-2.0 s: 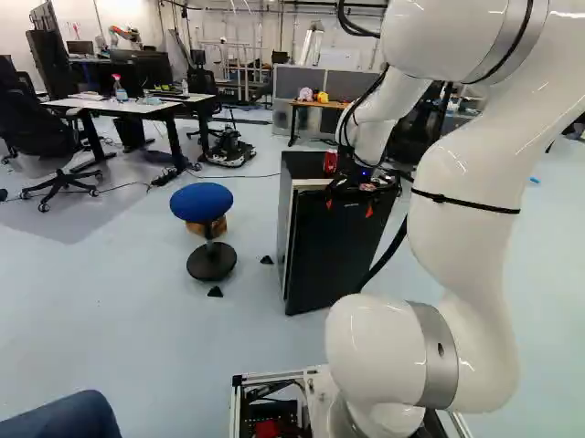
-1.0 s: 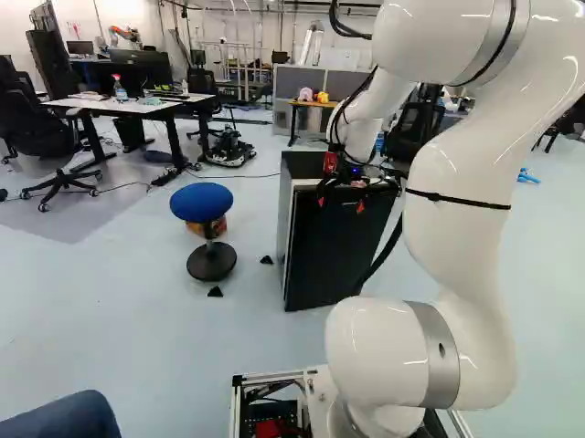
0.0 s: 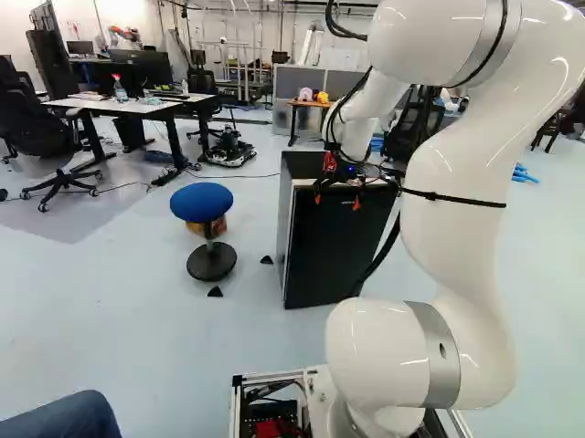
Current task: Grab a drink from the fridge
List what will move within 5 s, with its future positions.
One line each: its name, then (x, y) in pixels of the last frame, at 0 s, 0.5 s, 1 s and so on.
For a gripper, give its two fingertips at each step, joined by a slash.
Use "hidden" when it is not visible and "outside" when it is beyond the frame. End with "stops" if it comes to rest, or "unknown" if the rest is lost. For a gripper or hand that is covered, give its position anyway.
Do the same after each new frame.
robot's right gripper: (318, 202)/(352, 208) (318, 200)/(352, 206) (318, 198)/(352, 204) (319, 203)/(353, 209) (319, 205)/(355, 211) (321, 196)/(356, 202) (322, 181)/(357, 187) (325, 163)/(359, 168) (326, 153)/(361, 158) (327, 149)/(361, 154) (326, 154)/(359, 159)

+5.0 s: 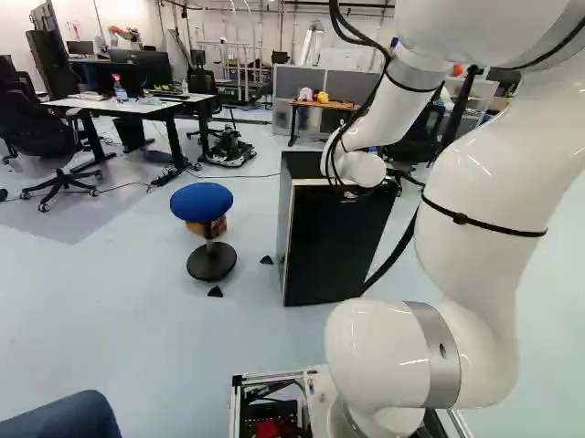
robot's right gripper: (326, 154)/(359, 159) (324, 161)/(357, 165) (322, 159)/(355, 162) (321, 158)/(354, 161) (320, 156)/(352, 159) (319, 155)/(350, 158) stops

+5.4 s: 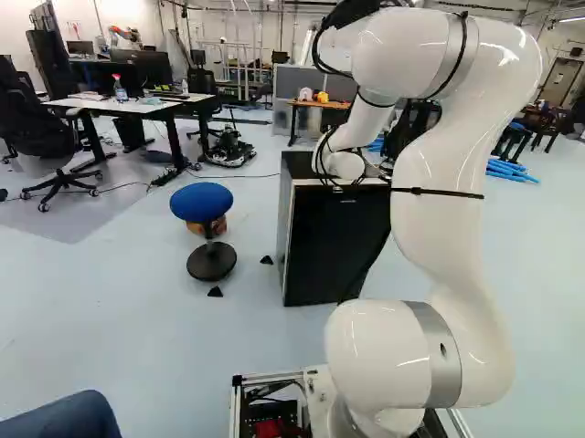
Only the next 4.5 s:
robot's right gripper: (318, 155)/(345, 159) (325, 156)/(337, 157) (326, 150)/(338, 151) (327, 143)/(339, 144) (327, 143)/(339, 145) (325, 145)/(337, 147) (322, 151)/(334, 152) (317, 162)/(330, 163) (313, 177)/(328, 177) (311, 189)/(326, 189)

